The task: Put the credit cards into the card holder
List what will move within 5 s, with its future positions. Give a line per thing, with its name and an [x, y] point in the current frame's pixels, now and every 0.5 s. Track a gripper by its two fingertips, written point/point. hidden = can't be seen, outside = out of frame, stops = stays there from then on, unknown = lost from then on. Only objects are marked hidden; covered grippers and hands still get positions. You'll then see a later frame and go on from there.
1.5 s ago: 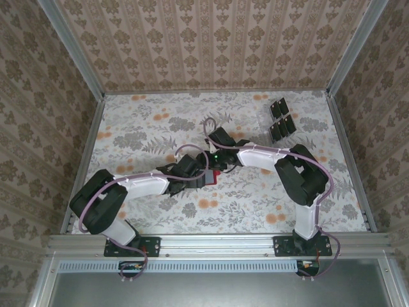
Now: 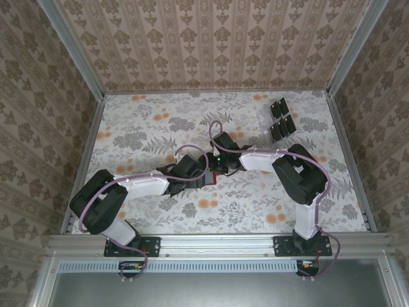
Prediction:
red card holder: [198, 175] [198, 175] [198, 175] [194, 175] [190, 176] stops
robot's left gripper: [177, 178]/[199, 177] [177, 178]/[199, 177] [177, 177]/[199, 177] [170, 172]/[191, 170] [166, 177]/[187, 175] stops
robot's right gripper: [199, 167]/[209, 169] [202, 166]/[212, 169] [200, 166]/[210, 169] [196, 165]/[205, 169] [190, 166]/[200, 170] [189, 166]/[199, 170] [190, 165]/[199, 170] [194, 163]/[204, 167] [192, 165]/[202, 168] stops

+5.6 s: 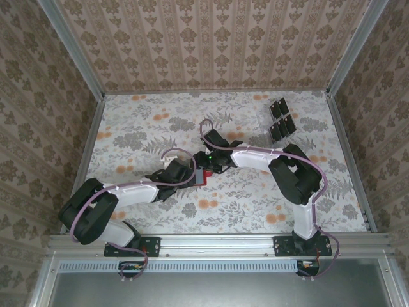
robot's left gripper: [168, 178]/[189, 175] [168, 179]/[189, 175] [168, 178]/[189, 175] [168, 178]/[189, 175] [168, 179]/[189, 176] [168, 178]/[189, 175] [148, 176]/[169, 168] [149, 180]/[169, 172] [158, 176]/[177, 168] [161, 175]/[179, 168] [162, 175]/[180, 168]
robot's right gripper: [193, 167]/[203, 169] [191, 167]/[201, 170] [191, 167]/[201, 170] [192, 167]/[203, 170] [191, 168]/[201, 171] [187, 167]/[196, 170] [182, 169]/[191, 173] [185, 163]/[194, 166] [202, 166]/[213, 166] [212, 171]/[212, 171] [213, 171]/[214, 171]

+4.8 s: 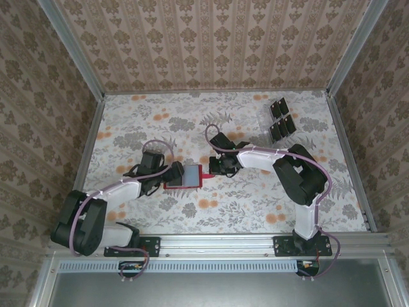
red card holder: [183, 177] [186, 176] [193, 175] [196, 175] [197, 175] [197, 174] [198, 174] [197, 174] stops
robot's left gripper: [161, 176]/[179, 169] [167, 173]/[186, 167] [182, 163]/[200, 160] [199, 166]/[217, 164] [199, 168]/[218, 165] [196, 167]/[214, 164] [197, 169]/[215, 166] [196, 170]/[214, 167] [186, 160]/[204, 157] [164, 158]/[186, 157] [169, 162]/[190, 164]
robot's right gripper: [214, 171]/[214, 171] [213, 170]/[213, 170] [213, 169]/[213, 169] [220, 161]/[228, 163] [227, 153]/[235, 156] [220, 157]/[221, 157] [213, 157]/[213, 157] [207, 163]/[207, 163] [205, 167]/[205, 167] stops

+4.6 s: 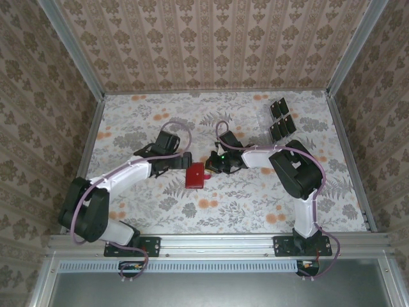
robot's left gripper: [165, 159]/[186, 159] [170, 163]/[191, 165] [171, 167]/[192, 169] stops
robot's right gripper: [205, 169]/[206, 169] [206, 169]/[206, 169] [208, 160]/[216, 161] [206, 165]/[214, 165] [210, 171]/[215, 170] [208, 172]/[214, 171] [206, 169]/[212, 168] [207, 171]/[211, 170] [209, 171]/[209, 171] [207, 170]/[207, 170] [202, 169]/[203, 169]

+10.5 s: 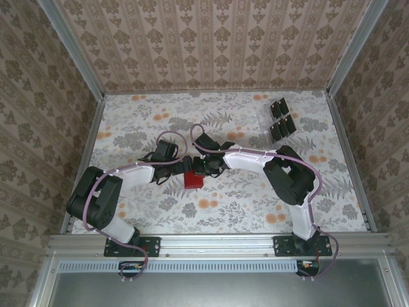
robot's left gripper: [169, 170]/[188, 165] [169, 170]/[188, 165] [168, 169]/[187, 163] [156, 179]/[176, 172] [162, 186]/[182, 182] [164, 188]/[184, 185] stops

